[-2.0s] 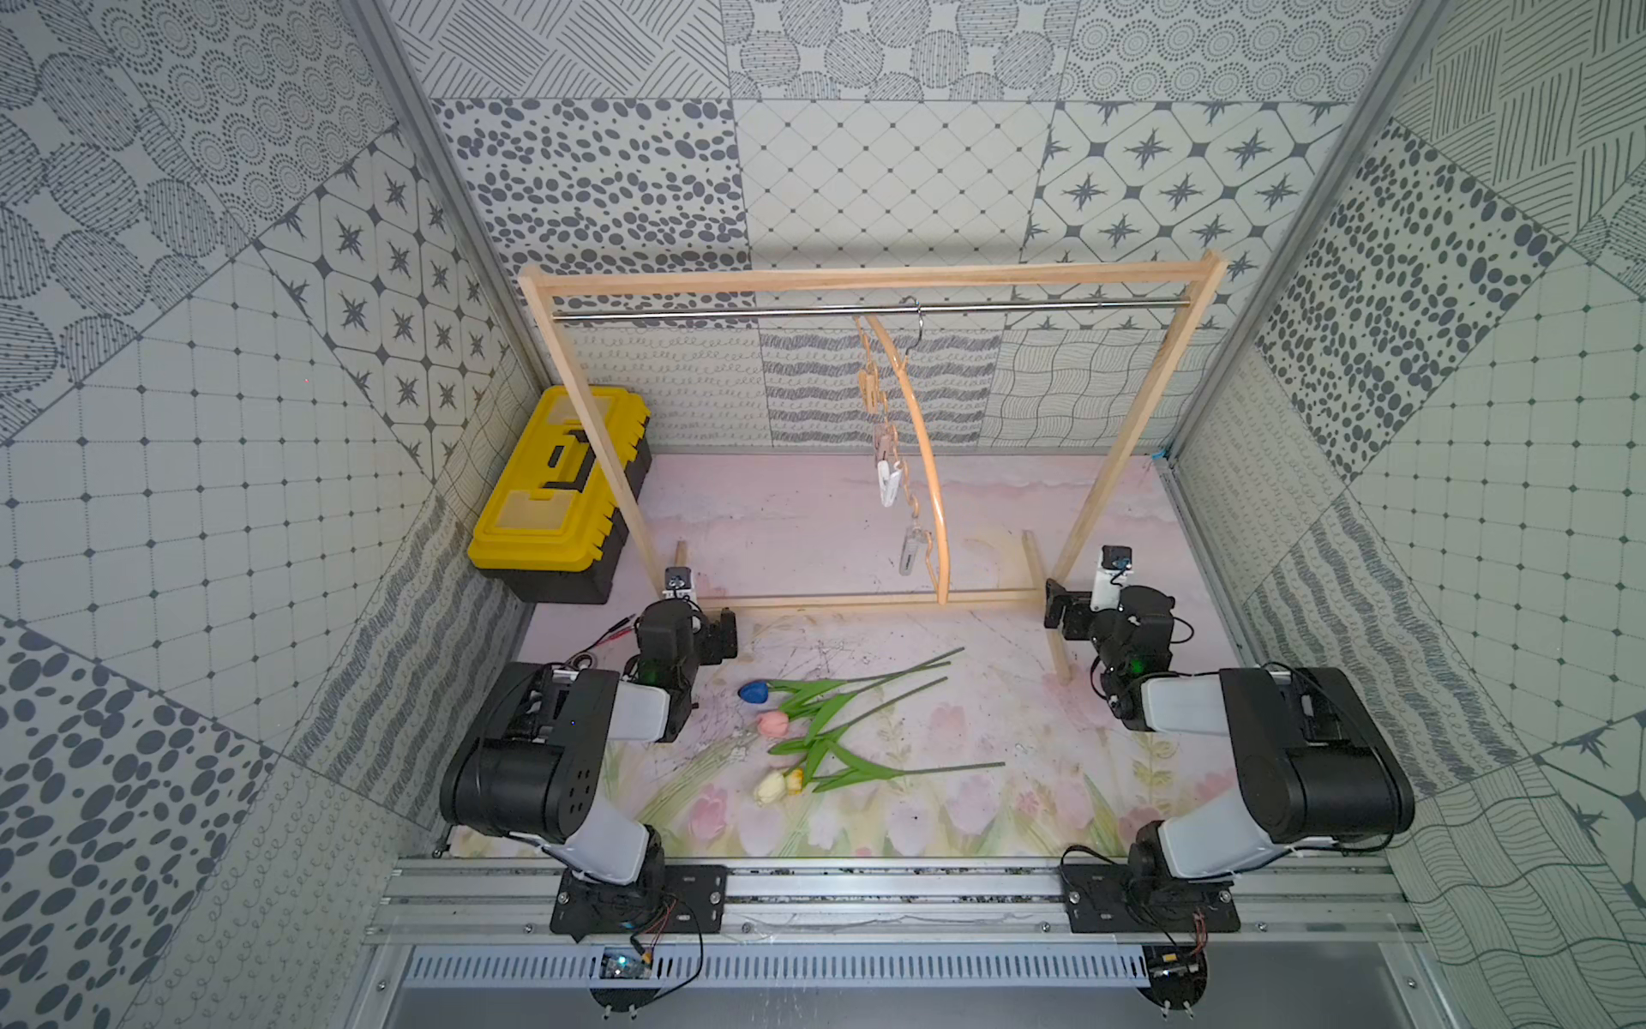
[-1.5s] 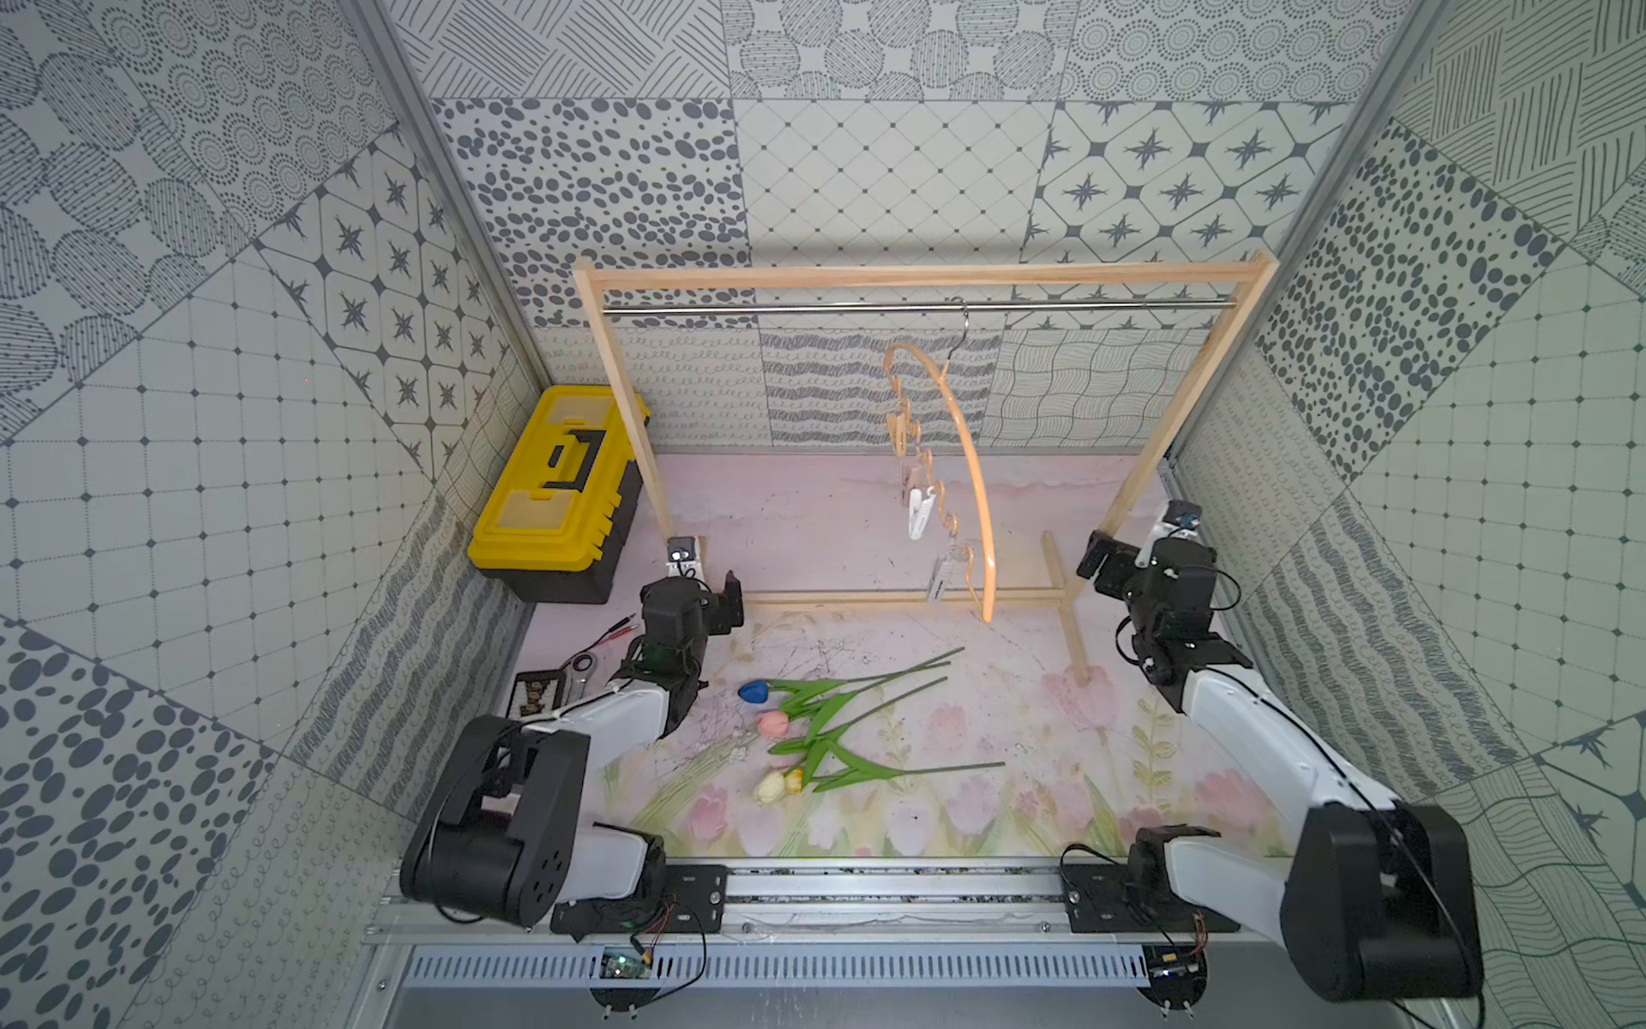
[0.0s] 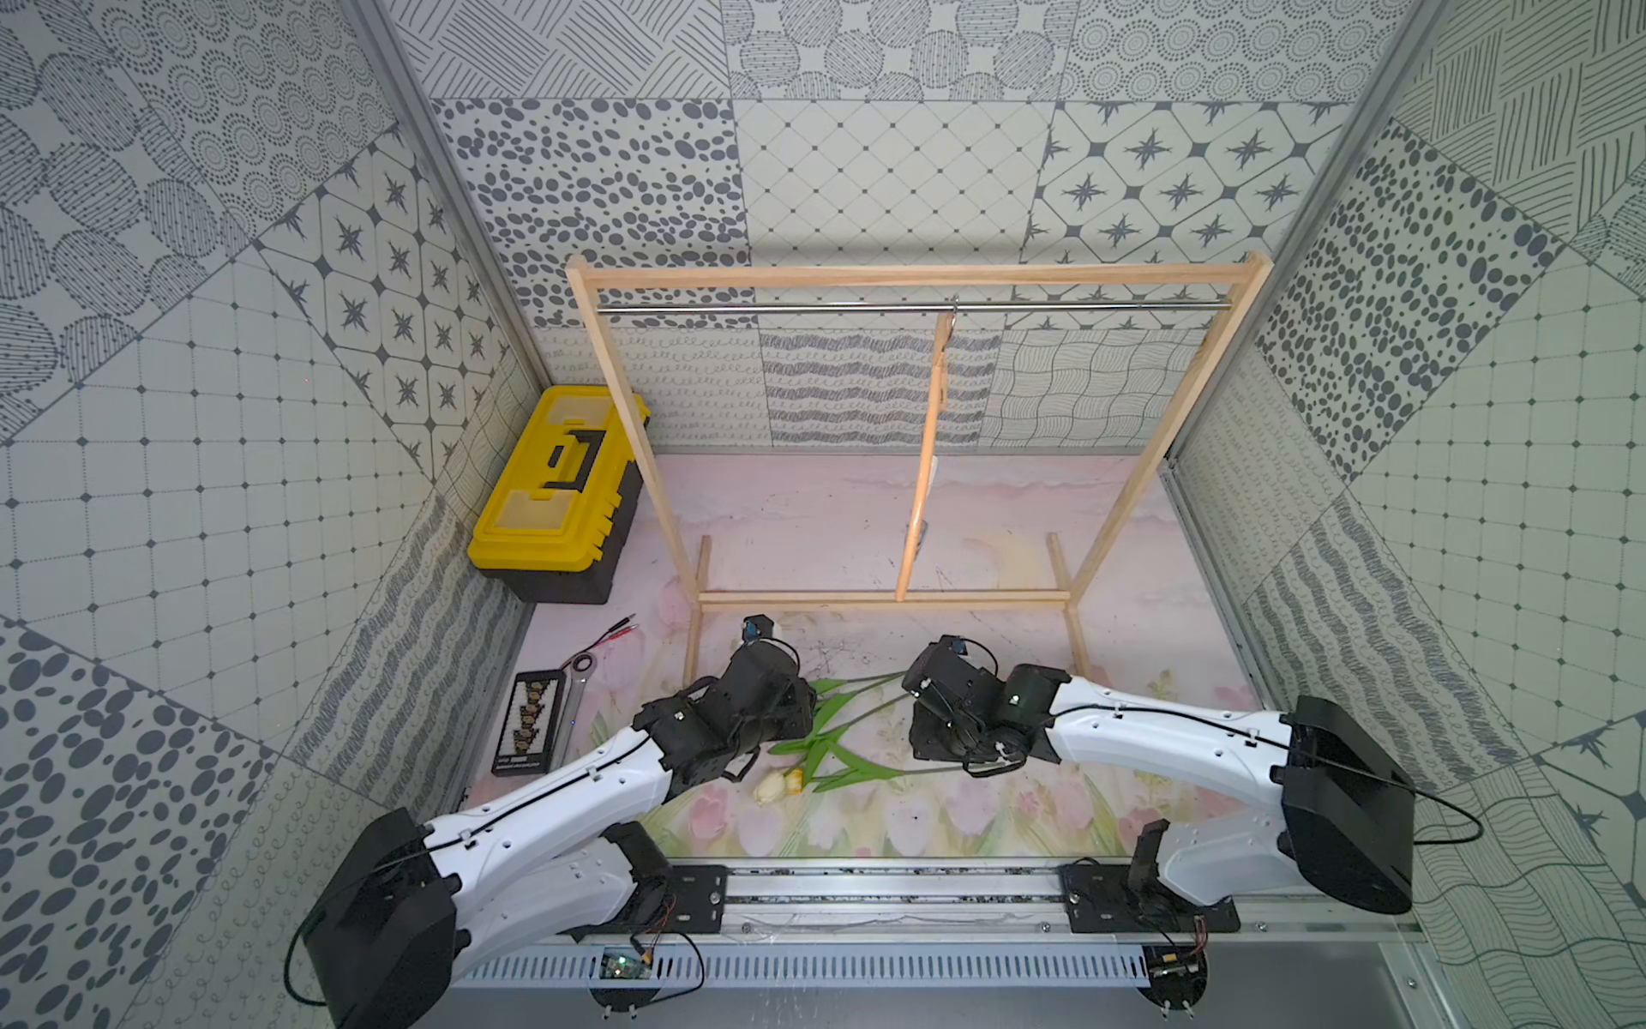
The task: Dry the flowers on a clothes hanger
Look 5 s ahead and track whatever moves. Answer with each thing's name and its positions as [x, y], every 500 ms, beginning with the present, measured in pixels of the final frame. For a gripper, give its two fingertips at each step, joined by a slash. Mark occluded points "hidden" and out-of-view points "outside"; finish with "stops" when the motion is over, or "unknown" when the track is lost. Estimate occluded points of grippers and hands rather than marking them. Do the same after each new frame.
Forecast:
yellow tulip: [874, 769] [874, 769] [874, 769] [874, 769] [874, 769] [873, 767] [870, 766] [872, 757] [877, 739] [871, 721] [877, 707]
robot's left gripper: [785, 697]/[813, 694] [788, 699]/[815, 696] [857, 730]/[887, 743] [938, 762]/[952, 780] [945, 766]/[953, 780] [921, 756]/[929, 772] [916, 757]/[917, 758] [913, 727]/[914, 728] [928, 708]/[929, 709] [924, 702]/[926, 704] [897, 671]/[927, 701]
robot's right gripper: [912, 735]/[942, 737] [912, 745]/[939, 745] [1015, 717]/[1047, 731] [1038, 709]/[1070, 725] [1036, 712]/[1066, 728] [1037, 709]/[1066, 725] [1037, 710]/[1067, 726] [1014, 695]/[1042, 710] [950, 663]/[975, 676] [938, 655]/[941, 656] [950, 606]/[951, 607]

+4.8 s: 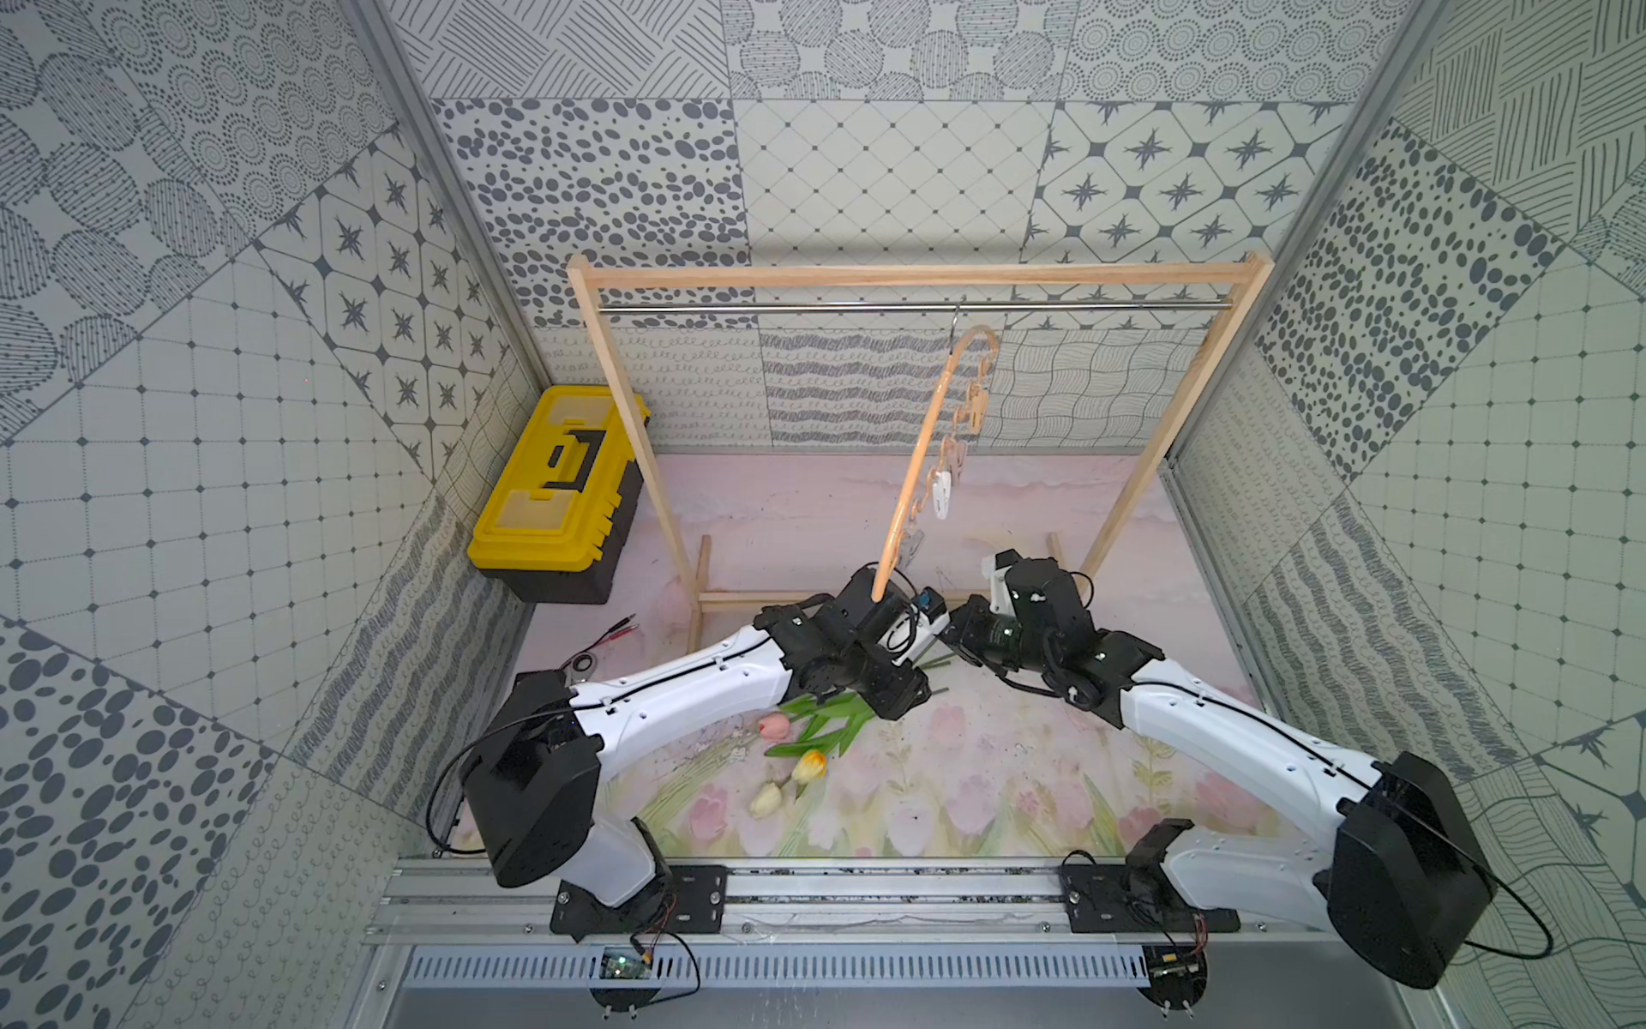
yellow tulip: [867, 710] [892, 703] [913, 693] [924, 685] [926, 682] [928, 683] [943, 664] [965, 608] [966, 553] [962, 517] [957, 513]
robot's left gripper: [905, 673]/[928, 697] [914, 693]/[922, 700] [934, 708]/[936, 709] [946, 701]/[947, 702] [946, 700]/[948, 701] [947, 702]/[949, 703] [929, 696]/[953, 708] [849, 683]/[882, 689] [838, 566]/[875, 562] [878, 470]/[913, 467] [917, 418]/[947, 419]
robot's right gripper: [930, 624]/[932, 625] [973, 603]/[975, 604] [951, 622]/[967, 629] [940, 651]/[953, 655] [934, 637]/[945, 641] [934, 634]/[942, 636] [962, 617]/[964, 618] [985, 557]/[987, 558] [992, 503]/[994, 504] [967, 461]/[968, 462] [960, 465]/[962, 465]

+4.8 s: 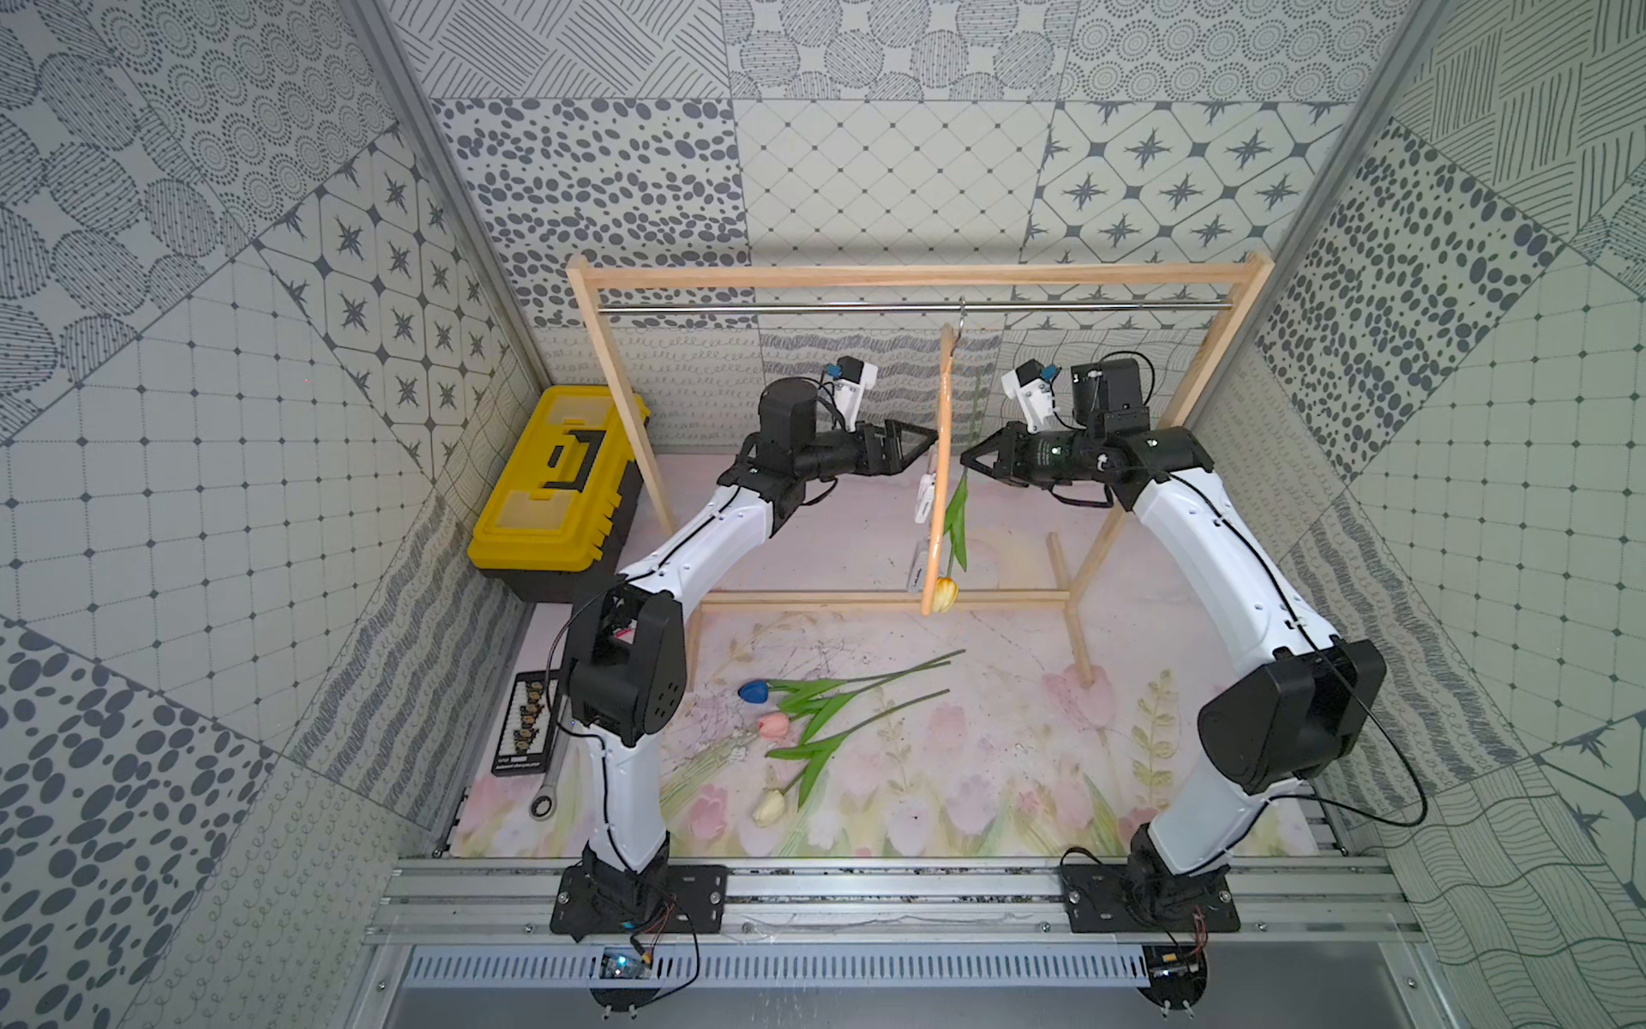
yellow tulip: [959, 509] [954, 520] [954, 522] [952, 528] [943, 520] [929, 505] [919, 502] [916, 503] [924, 509] stops
robot's left gripper: [904, 436]/[937, 436] [929, 404]/[951, 407] [939, 395]/[953, 398] [945, 402]/[953, 403] [954, 405]/[959, 404] stops

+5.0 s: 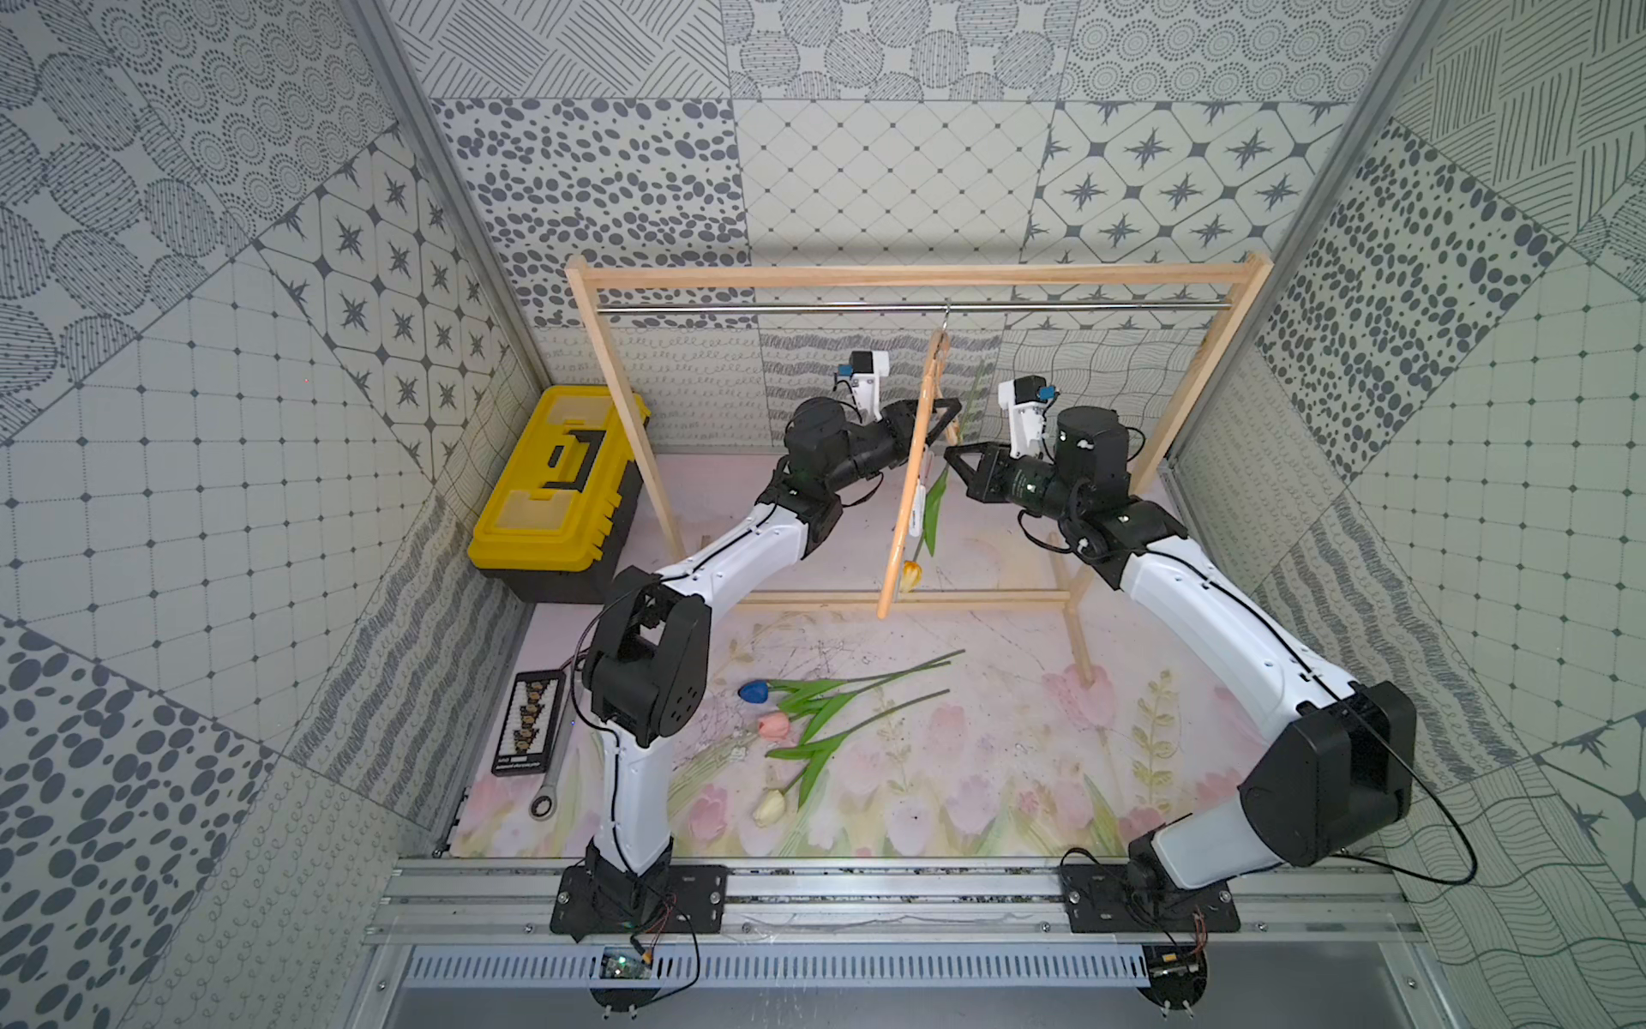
yellow tulip: [931, 502] [931, 506] [928, 510] [913, 513] [898, 516] [920, 515] [865, 504] [810, 493] [768, 486] [778, 498] [790, 481]
peach clothes hanger with clips: [916, 463] [913, 466] [904, 468] [873, 466] [841, 464] [833, 463] [842, 460] [851, 457] [860, 453] [864, 441] [856, 460]
robot's left gripper: [957, 410]/[962, 406] [956, 414]/[961, 410] [952, 420]/[964, 411] [938, 438]/[956, 425] [903, 444]/[929, 431] [868, 457]/[908, 449] [835, 492]/[888, 491] [786, 531]/[840, 531] [786, 615]/[816, 620] [856, 710]/[870, 718] [865, 725]/[887, 742]
robot's right gripper: [945, 453]/[947, 453] [942, 460]/[944, 460] [942, 464]/[944, 465] [940, 466]/[951, 466] [954, 484]/[971, 484] [943, 503]/[960, 503] [953, 540]/[970, 541] [972, 586]/[988, 589] [990, 610]/[1006, 615] [1007, 615]/[1023, 622] [1014, 621]/[1030, 628]

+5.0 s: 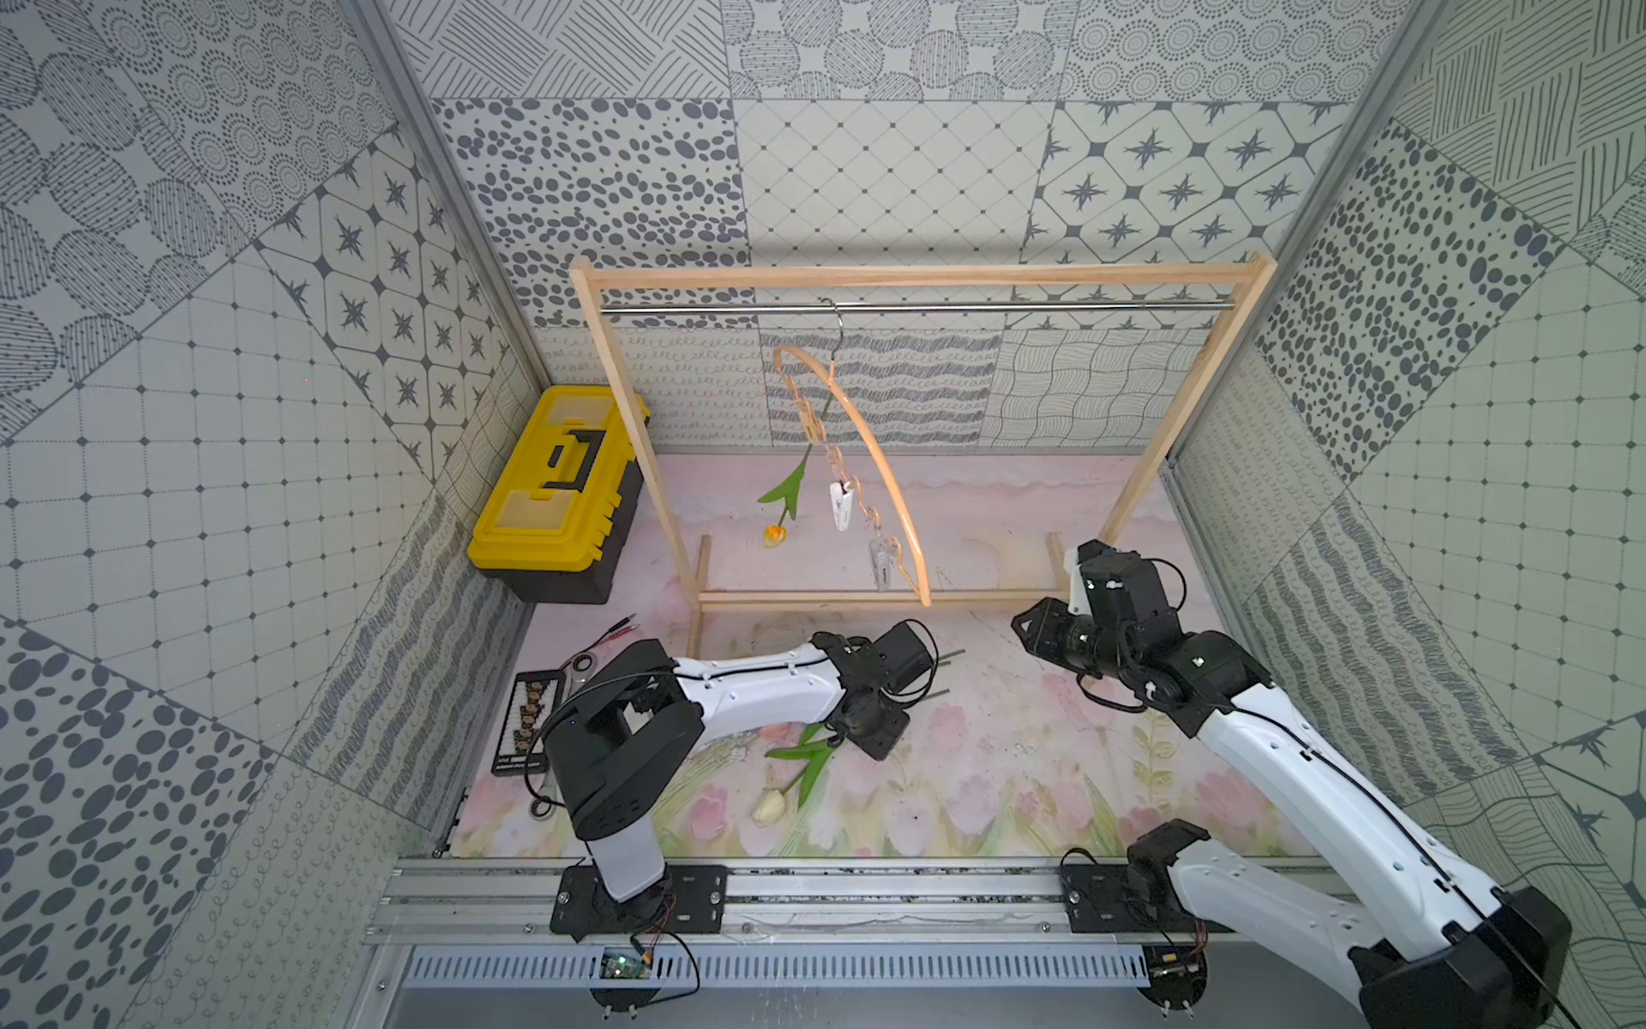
yellow tulip: [790, 481] [856, 460] [867, 481] [892, 494] [906, 496] [889, 480] [870, 476] [856, 468] [862, 476] [849, 460] [850, 465]
white tulip: [831, 749] [831, 749] [841, 769] [903, 735] [951, 714] [961, 710] [972, 700] [972, 664] [946, 628] [926, 597] [917, 589]
peach clothes hanger with clips: [856, 460] [833, 466] [813, 450] [815, 437] [811, 439] [810, 446] [818, 454] [818, 458] [826, 463] stops
robot's left gripper: [865, 725]/[887, 742] [863, 714]/[879, 727] [876, 719]/[877, 720] [923, 675]/[924, 676] [947, 639]/[948, 639] [953, 631]/[954, 631] [947, 635]/[954, 632] [861, 695]/[890, 694] [780, 635]/[819, 625] [761, 562]/[804, 553] [803, 498]/[835, 497]
robot's right gripper: [1014, 621]/[1030, 628] [1014, 623]/[1028, 629] [1017, 622]/[1030, 628] [995, 625]/[1005, 627] [945, 655]/[953, 652] [943, 658]/[951, 656] [947, 653]/[949, 652] [953, 617]/[955, 617] [928, 576]/[930, 576] [906, 546]/[909, 546] [891, 533]/[893, 533]

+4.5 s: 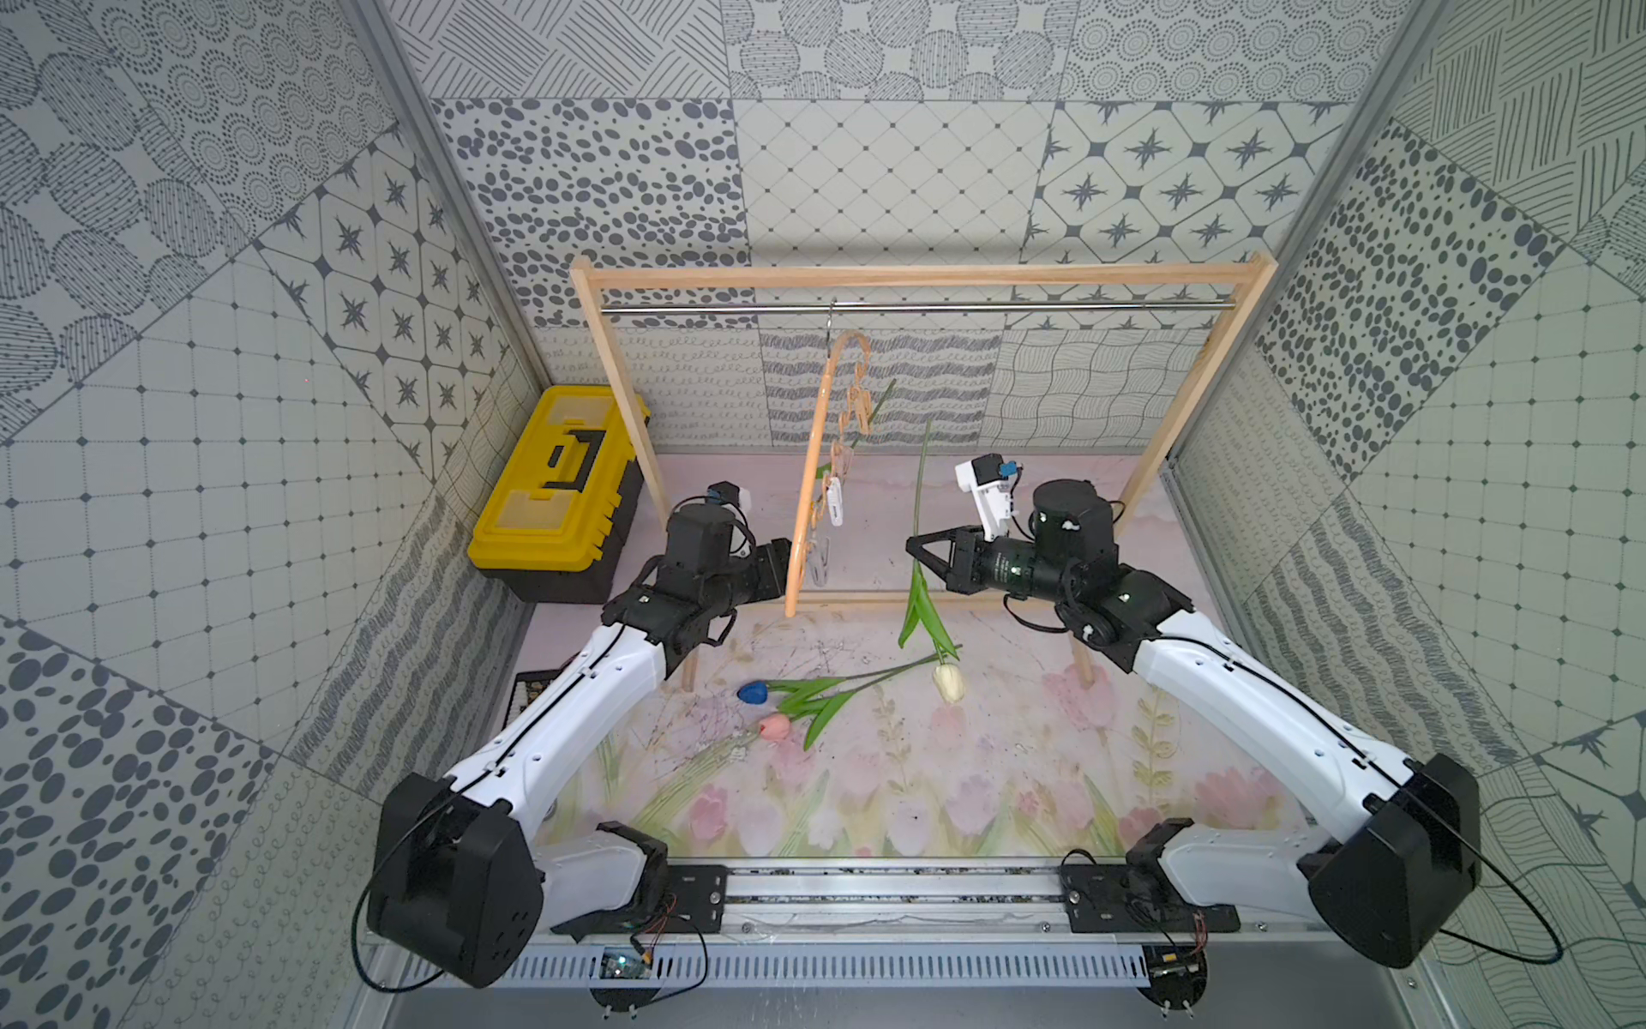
white tulip: [926, 597] [917, 589] [908, 581] [903, 576] [903, 576] [903, 576] [903, 582] [893, 590] [877, 597] [874, 590] [872, 584]
robot's left gripper: [761, 562]/[804, 553] [803, 498]/[835, 497] [841, 475]/[861, 479] [851, 464]/[862, 470] [854, 473]/[863, 477] [854, 481]/[861, 485] [855, 481]/[859, 483] [878, 483]/[883, 483] [875, 472]/[879, 470] stops
robot's right gripper: [906, 546]/[909, 546] [891, 533]/[893, 533] [876, 531]/[878, 530] [876, 535]/[878, 535] [876, 535]/[878, 535] [877, 535]/[879, 535] [882, 544]/[884, 544] [871, 536]/[873, 536] [867, 550]/[869, 549] [859, 537]/[861, 536] [860, 537]/[863, 536]

